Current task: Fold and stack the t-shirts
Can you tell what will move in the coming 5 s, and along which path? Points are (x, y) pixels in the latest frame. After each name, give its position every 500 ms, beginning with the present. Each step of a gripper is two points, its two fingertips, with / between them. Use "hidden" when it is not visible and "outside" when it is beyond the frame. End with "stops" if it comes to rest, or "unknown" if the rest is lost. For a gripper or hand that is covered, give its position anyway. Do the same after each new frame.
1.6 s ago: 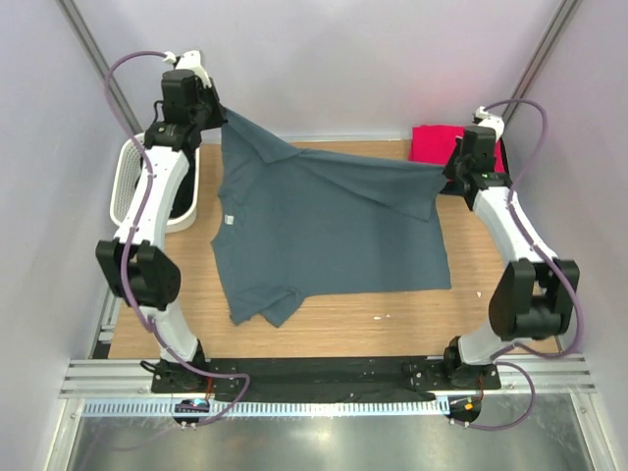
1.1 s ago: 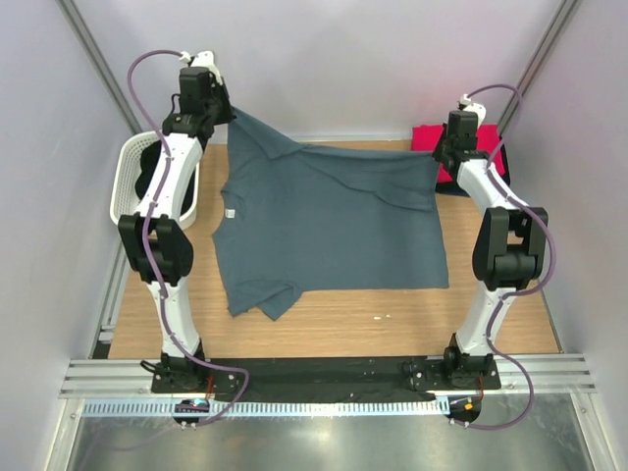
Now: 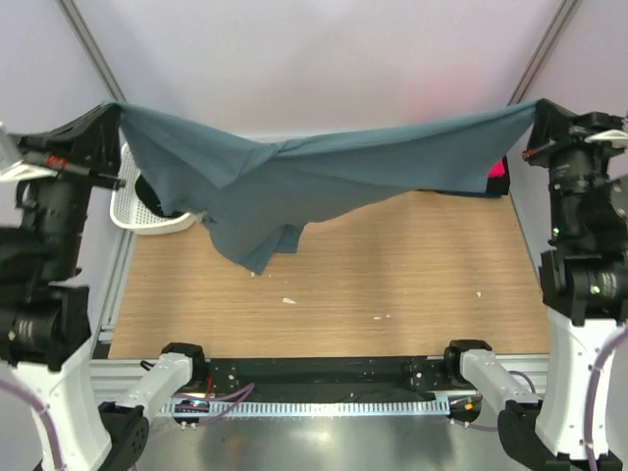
grey-blue t-shirt: (294, 177) (305, 236) (325, 259) (339, 253) (329, 220) (329, 222) (328, 229) (320, 243) (312, 272) (312, 264) (315, 246)
robot's left gripper: (117, 98)/(117, 98) outside (125, 48)/(126, 48) (228, 124)/(228, 124) (242, 117)/(243, 117) (242, 130)/(243, 130) (251, 198)/(252, 198) (240, 236)/(240, 236) (216, 261)/(217, 261) (216, 170)/(216, 169) (225, 131)/(225, 131)
robot's right gripper: (543, 97)/(543, 97) outside (569, 103)/(569, 103) (472, 155)/(472, 155) (452, 143)/(452, 143) (447, 145)/(447, 145) (438, 173)/(438, 173) (423, 227)/(423, 227) (429, 247)/(429, 247) (432, 181)/(432, 181) (425, 148)/(425, 148)

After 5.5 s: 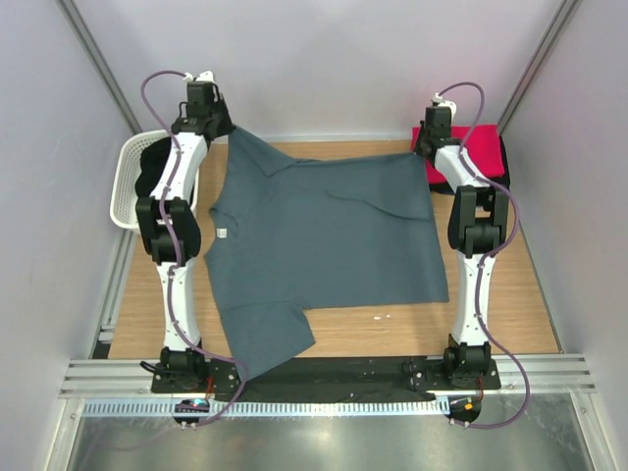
grey-blue t-shirt: (317, 243) (317, 246) (317, 248) (317, 250) (318, 255) (318, 258) (318, 261) stops
robot's left gripper: (231, 126)/(231, 126) (237, 151)/(237, 150) (239, 160)/(239, 160) (233, 151)/(233, 151) (231, 185)/(231, 184) (228, 199)/(229, 199) (228, 212)/(228, 212) (226, 212)/(226, 211) (227, 217)/(227, 217) (230, 216)/(230, 216) (234, 238)/(234, 238)
robot's right gripper: (423, 149)/(423, 149) (426, 149)/(426, 149) (427, 154)/(427, 154) (430, 153)/(430, 153) (430, 169)/(430, 169) (431, 172)/(431, 172) (433, 184)/(433, 184) (433, 203)/(433, 203) (433, 213)/(433, 213) stops

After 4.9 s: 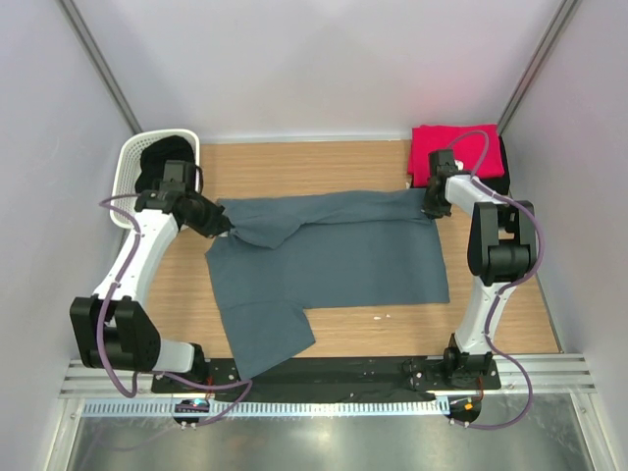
robot's left gripper: (232, 226)/(232, 226) (232, 247)/(232, 247) (237, 264)/(238, 263) (233, 266)/(233, 265) (233, 271)/(233, 270) (232, 266)/(233, 266) (218, 277)/(232, 265) (215, 232)/(228, 221) (230, 237)/(236, 234) (232, 243)/(236, 241) (232, 244)/(236, 242)
robot's right gripper: (432, 217)/(432, 217) (432, 219)/(432, 219) (418, 208)/(447, 215) (377, 185)/(405, 193) (286, 245)/(304, 247) (283, 241)/(296, 242) (280, 232)/(299, 233) (288, 235)/(304, 235) (284, 247)/(297, 247) (284, 250)/(294, 250) (287, 244)/(287, 244)

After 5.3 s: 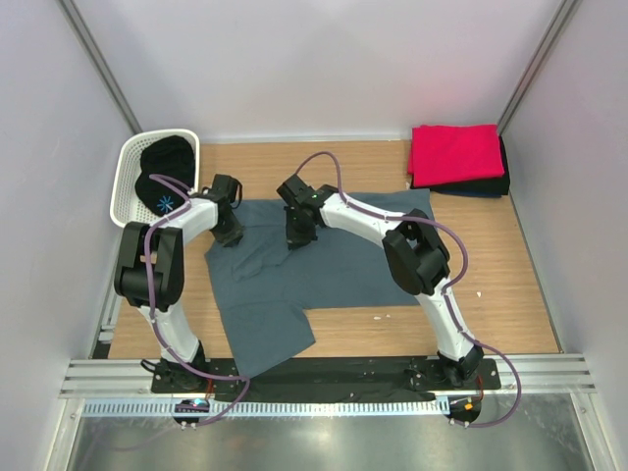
robot's left gripper: (231, 244)/(235, 242) (231, 244)/(235, 242) (230, 244)/(234, 242) (231, 244)/(235, 242) (230, 244)/(234, 242) (231, 245)/(234, 242) (231, 245)/(234, 242) (231, 245)/(234, 242) (231, 245)/(234, 242) (220, 232)/(237, 222) (243, 278)/(253, 271)
robot's right gripper: (291, 248)/(291, 248) (294, 243)/(298, 243) (300, 255)/(315, 254) (292, 251)/(301, 251) (296, 240)/(297, 240) (295, 251)/(303, 250) (296, 255)/(297, 254) (295, 240)/(296, 240) (302, 260)/(321, 256) (301, 248)/(315, 246) (315, 241)/(328, 241)

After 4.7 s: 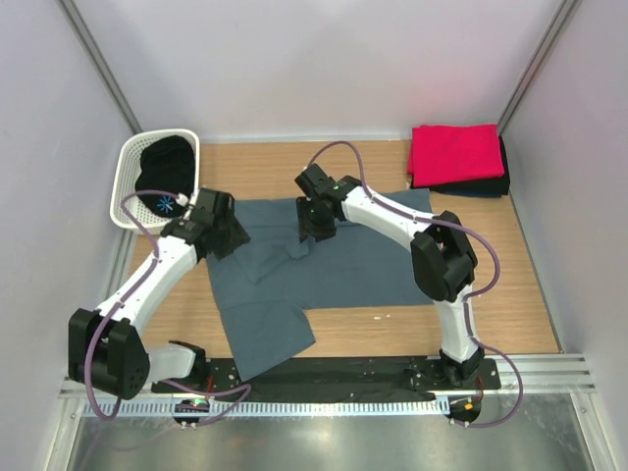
robot's left gripper: (233, 249)/(246, 239) (246, 278)/(254, 271) (247, 280)/(254, 275) (249, 282)/(254, 279) (250, 281)/(251, 281) (246, 281)/(247, 281) (236, 282)/(236, 282) (229, 288)/(230, 288) (226, 291)/(232, 288) (225, 217)/(240, 208) (239, 220)/(250, 214)
robot's right gripper: (302, 240)/(316, 240) (324, 238)/(335, 238) (338, 196)/(347, 197) (347, 206)/(355, 207) (352, 215)/(361, 215) (355, 216)/(363, 217) (360, 214)/(369, 215) (398, 207)/(411, 211) (422, 218)/(435, 223) (419, 219)/(430, 223) (419, 220)/(427, 223)

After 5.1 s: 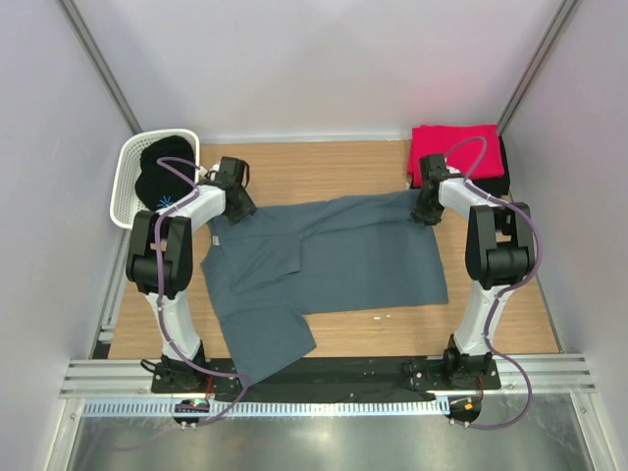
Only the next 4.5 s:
robot's right gripper: (419, 220)/(427, 223) (424, 222)/(424, 222) (429, 218)/(429, 218) (424, 211)/(435, 214) (420, 217)/(428, 220) (427, 223)/(427, 223) (438, 214)/(438, 214) (434, 217)/(444, 219) (420, 206)/(430, 210) (423, 219)/(423, 219)

